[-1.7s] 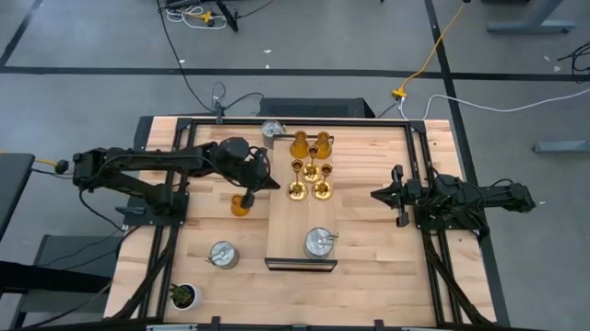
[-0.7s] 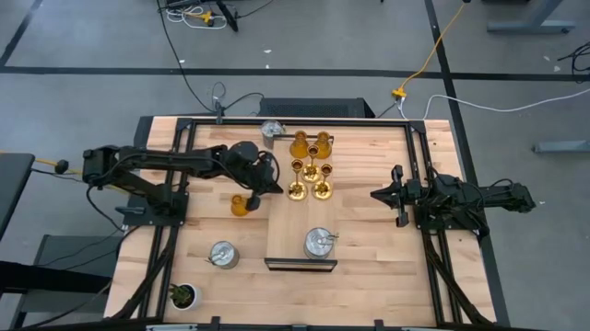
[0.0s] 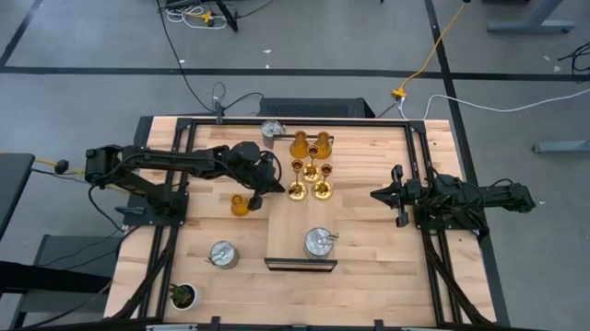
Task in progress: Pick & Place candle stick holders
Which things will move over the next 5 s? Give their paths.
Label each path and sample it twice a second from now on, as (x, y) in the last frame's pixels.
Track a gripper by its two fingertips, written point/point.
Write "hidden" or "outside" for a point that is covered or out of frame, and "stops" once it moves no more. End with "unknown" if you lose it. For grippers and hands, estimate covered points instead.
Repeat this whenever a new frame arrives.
robot's left gripper: (285, 191)/(285, 191) (287, 190)/(287, 191) (289, 188)/(289, 188) (289, 184)/(289, 184) (289, 184)/(289, 184) (292, 182)/(292, 183) (293, 182)/(293, 182) (293, 182)/(293, 182) (293, 184)/(293, 184) stops

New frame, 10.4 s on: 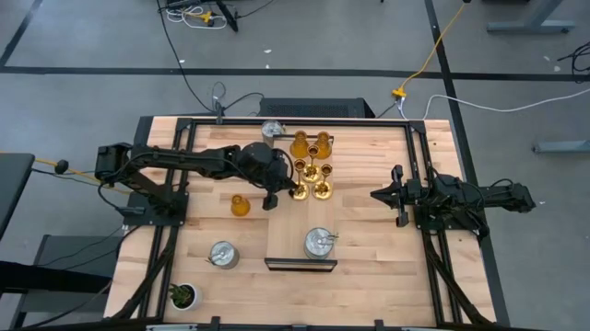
robot's left gripper: (298, 187)/(298, 187) (299, 185)/(299, 185) (298, 187)/(298, 187) (300, 188)/(300, 188) (298, 187)/(298, 188) (295, 170)/(295, 170) (295, 158)/(295, 158) (298, 149)/(298, 157) (299, 142)/(300, 159) (303, 142)/(303, 160) (307, 144)/(306, 161)

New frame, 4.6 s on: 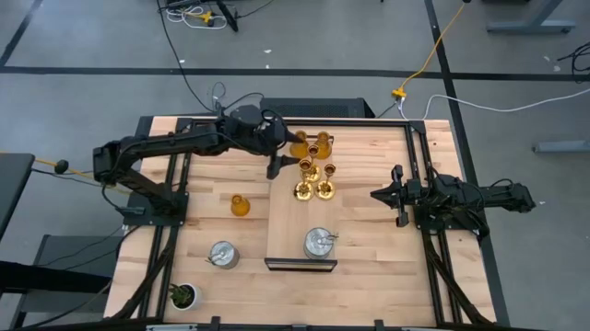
gold candlestick holder: (312, 165) (312, 165) (312, 165) (312, 165) (312, 165) (312, 164) (312, 164) (312, 163) (311, 162) (307, 160) (299, 159)
robot's left gripper: (303, 142)/(303, 160) (308, 142)/(307, 160) (311, 144)/(309, 161) (315, 144)/(314, 161) (318, 146)/(317, 162) (318, 149)/(317, 161) (317, 152)/(317, 159) (317, 153)/(317, 157) (317, 153)/(317, 157) (314, 151)/(314, 154) (307, 149)/(307, 152)

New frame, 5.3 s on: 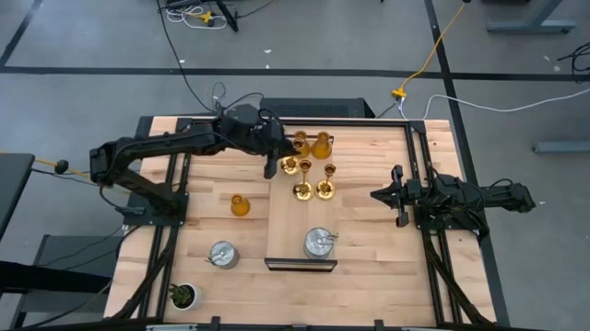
gold candlestick holder: (293, 158) (281, 161) (278, 171) (279, 174) (279, 176) (277, 172) (276, 172) (275, 174) (272, 178) (274, 182) (277, 188)
robot's left gripper: (300, 149)/(300, 152) (288, 152)/(288, 155) (286, 162)/(286, 165) (286, 165)/(286, 168) (287, 172)/(287, 175) (284, 164)/(284, 167) (283, 161)/(282, 165) (276, 163)/(276, 167) (275, 170)/(274, 174) (279, 178)/(278, 181) (283, 180)/(283, 183)

